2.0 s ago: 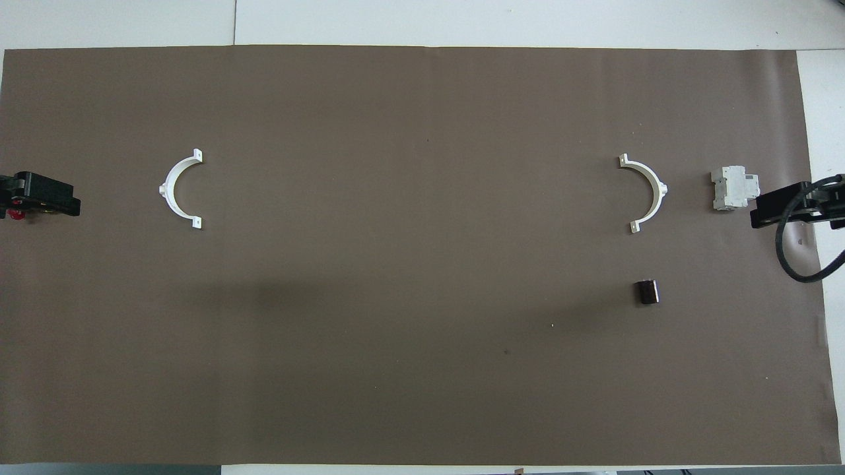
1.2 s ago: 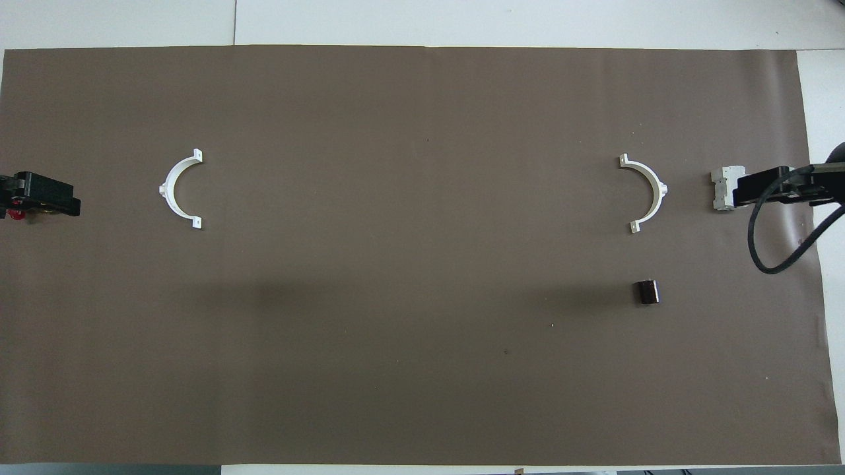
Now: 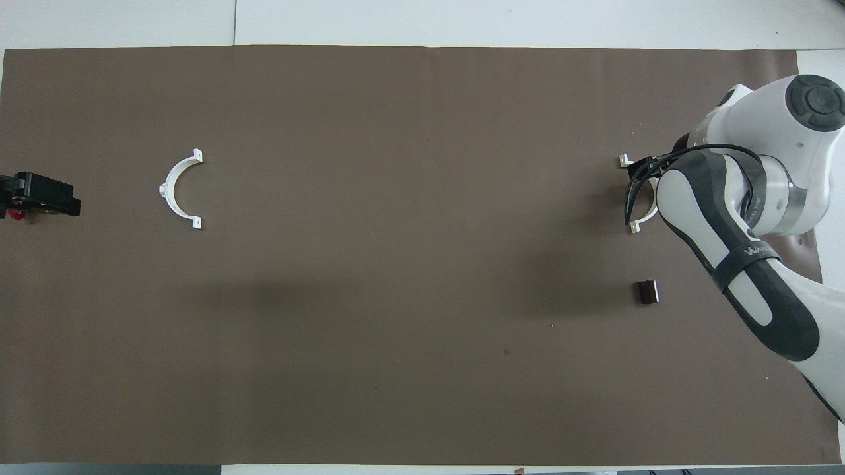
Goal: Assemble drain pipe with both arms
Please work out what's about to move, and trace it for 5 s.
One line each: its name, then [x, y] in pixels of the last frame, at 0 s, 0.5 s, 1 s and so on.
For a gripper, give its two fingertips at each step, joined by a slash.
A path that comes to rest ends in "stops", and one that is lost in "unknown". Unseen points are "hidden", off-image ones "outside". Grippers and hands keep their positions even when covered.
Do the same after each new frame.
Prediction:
white half-ring pipe clamp: [643, 193] [643, 193] [643, 193] [642, 193] [629, 186] [483, 171] [429, 182] [429, 186] stops
white half-ring pipe clamp: [181, 189] [181, 189] [181, 189] [181, 189] [181, 189] [181, 189] [181, 189] [181, 189] [179, 189] [178, 186] [204, 176]
robot's left gripper: [69, 207]/outside [69, 207]/outside [69, 207]/outside [69, 207]/outside [69, 207]/outside [77, 199]/[7, 202] [126, 176]/[67, 178] [157, 176]/[109, 179] [174, 186]/[140, 188] [164, 188]/[154, 188] [178, 172]/[167, 172]
robot's right gripper: [681, 169]/[635, 177] [669, 177]/[637, 186] [670, 184]/[646, 192] [664, 188]/[649, 194] [648, 177]/[639, 180] [488, 173]/[477, 173] [450, 183]/[439, 183] [450, 185]/[439, 186] [451, 183]/[432, 184] [465, 168]/[435, 169] [664, 134]/[600, 127]

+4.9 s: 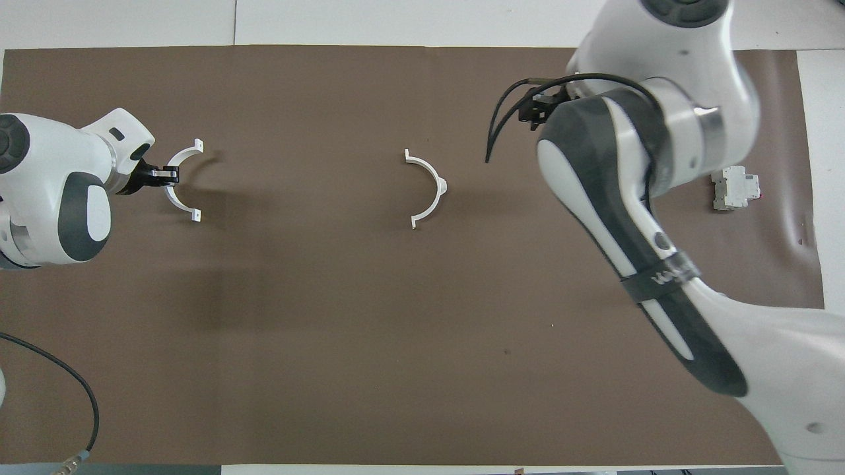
white half-ring pipe clamp: [181, 179] [265, 168] [353, 182] [371, 177] [379, 183] [384, 187] [384, 187] [386, 188] [387, 189] stops
robot's left gripper: [167, 179]/[157, 179] [254, 169]/[243, 170] [345, 182]/[335, 183] [358, 176]/[348, 176] [369, 183]/[359, 183] [373, 184]/[363, 184] [373, 186]/[364, 186] [375, 186]/[365, 186] [376, 187]/[366, 187] [381, 192]/[371, 192] [381, 192]/[371, 192]
robot's right gripper: [593, 130]/[536, 125] [778, 180]/[700, 174] [833, 219]/[753, 214] [839, 218]/[760, 214] outside/[766, 214] outside/[781, 217] stops

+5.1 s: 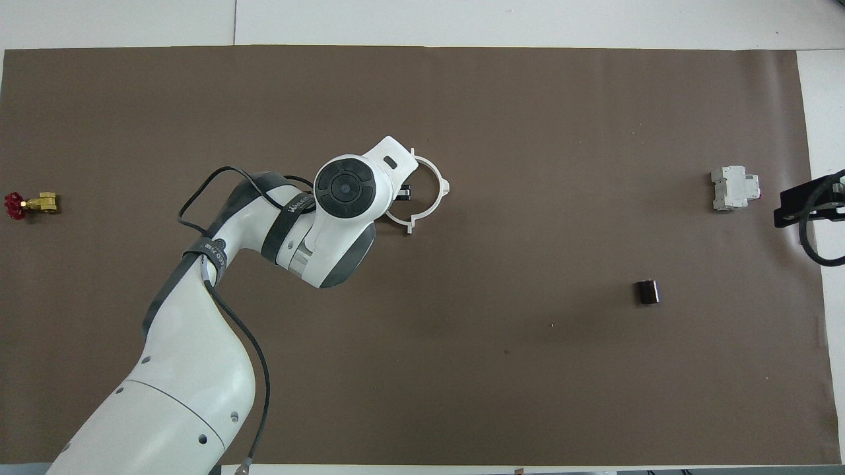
robot's left gripper: [381, 192]/[371, 192] [382, 189]/[372, 189] [386, 188]/[368, 189] [394, 185]/[354, 187] [357, 169]/[312, 173] [240, 173]/[185, 174] [140, 193]/[80, 191] [81, 199]/[16, 196] [79, 206]/[13, 205] [82, 206]/[14, 210] [81, 211]/[13, 215]

